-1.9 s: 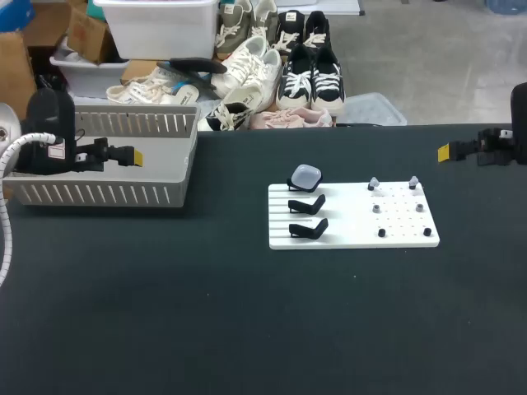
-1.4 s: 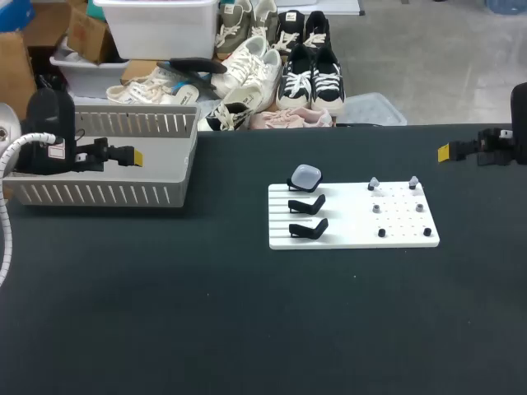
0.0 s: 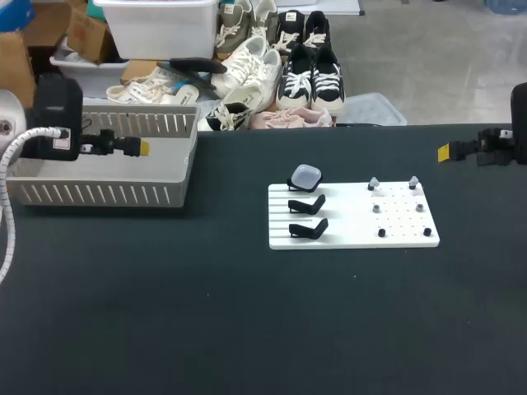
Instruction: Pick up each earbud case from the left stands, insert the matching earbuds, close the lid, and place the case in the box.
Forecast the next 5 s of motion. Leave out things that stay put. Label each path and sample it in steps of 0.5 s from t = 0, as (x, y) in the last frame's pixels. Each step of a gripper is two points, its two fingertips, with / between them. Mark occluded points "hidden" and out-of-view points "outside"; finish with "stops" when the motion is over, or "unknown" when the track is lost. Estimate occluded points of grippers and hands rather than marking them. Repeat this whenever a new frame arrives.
robot's left gripper: (108, 149)/(145, 151) (145, 101)/(175, 120) (188, 100)/(199, 135) (237, 124)/(238, 159) (264, 145)/(265, 174) (277, 156)/(274, 182) (286, 160)/(286, 187) (293, 163)/(294, 186) (296, 166)/(297, 185) (301, 169)/(301, 185) (302, 170)/(303, 184)

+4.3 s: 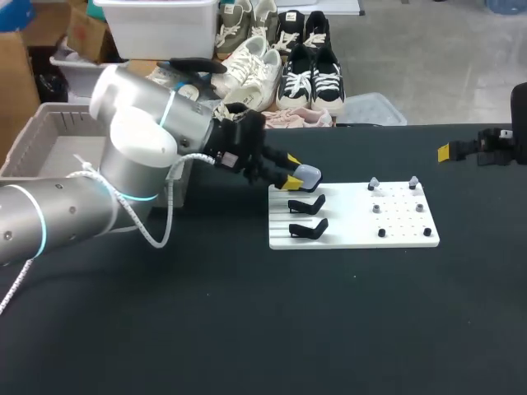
lavender earbud case: (306, 177) (306, 177) (307, 173) (300, 155) (298, 144) (299, 143) (298, 144) (303, 154) (314, 166) (321, 170) (321, 169)
robot's left gripper: (299, 168)/(299, 184) (302, 170)/(302, 184) (303, 172)/(303, 181) (296, 156)/(297, 164) (293, 135)/(293, 144) (297, 144)/(297, 154) (295, 144)/(296, 154) (295, 149)/(296, 159) (313, 170)/(314, 181) (319, 170)/(319, 180) (318, 168)/(319, 179)
robot's right gripper: (441, 156)/(477, 159) (441, 156)/(477, 159) (441, 156)/(477, 159) (441, 156)/(477, 159) (441, 156)/(477, 159) (441, 156)/(477, 159) (441, 156)/(477, 159) (441, 156)/(477, 159) (439, 158)/(475, 160) (399, 166)/(433, 155) (363, 181)/(398, 166)

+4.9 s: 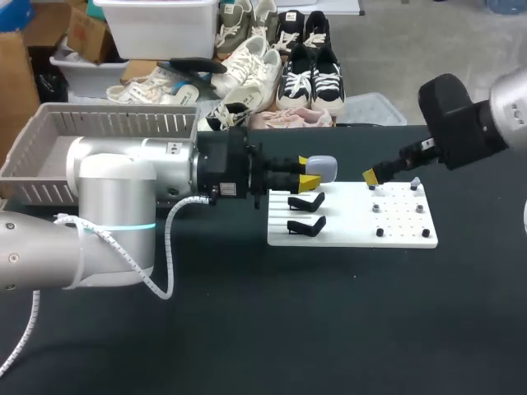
robot's right gripper: (370, 178)/(404, 164) (350, 189)/(385, 173) (336, 189)/(372, 172) (328, 183)/(363, 167) (331, 178)/(367, 163) (330, 176)/(367, 161) (330, 158)/(367, 143) (376, 151)/(416, 131) (410, 170)/(456, 148) (405, 178)/(448, 163) (406, 181)/(433, 171)

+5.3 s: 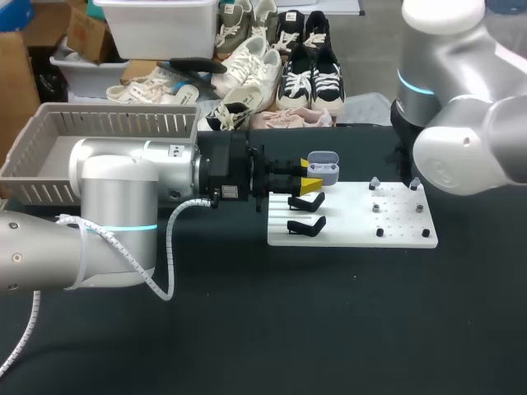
lavender earbud: (416, 182) (416, 182) (416, 182) (416, 181) (418, 179) (419, 177) (411, 174) (388, 169) (366, 165) (361, 161) (348, 170)
robot's right gripper: (409, 182)/(431, 174) (409, 182)/(429, 175) (410, 183)/(426, 178) (412, 183)/(424, 179) (415, 183)/(422, 181) (415, 180)/(422, 177) (413, 171)/(421, 168) (383, 168)/(391, 165) (361, 166)/(370, 162) (356, 162)/(365, 160) (346, 168)/(356, 168)

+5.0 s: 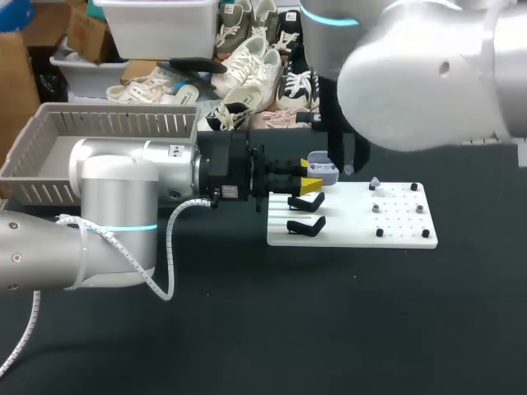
lavender earbud: (348, 170) (346, 164) (342, 162) (334, 160) (330, 160) (329, 158) (328, 159) (328, 160) (329, 163) stops
robot's right gripper: (346, 168)/(356, 168) (349, 160)/(358, 161) (342, 160)/(350, 162) (334, 161)/(343, 163) (330, 160)/(339, 163) (330, 157)/(338, 159) (327, 156)/(335, 158) (331, 158)/(339, 160) (329, 162)/(337, 163) (324, 165)/(339, 168) (331, 141)/(355, 146)

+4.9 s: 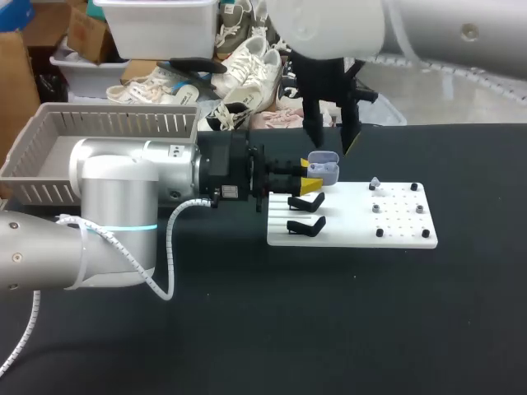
robot's right gripper: (324, 145)/(348, 150) (368, 149)/(393, 154) (393, 142)/(419, 151) (381, 160)/(410, 169) (374, 175)/(407, 184) (371, 179)/(394, 185) (371, 179)/(389, 185) (370, 181)/(387, 187) (371, 182)/(385, 187) (372, 185)/(379, 187) (373, 181)/(380, 183)

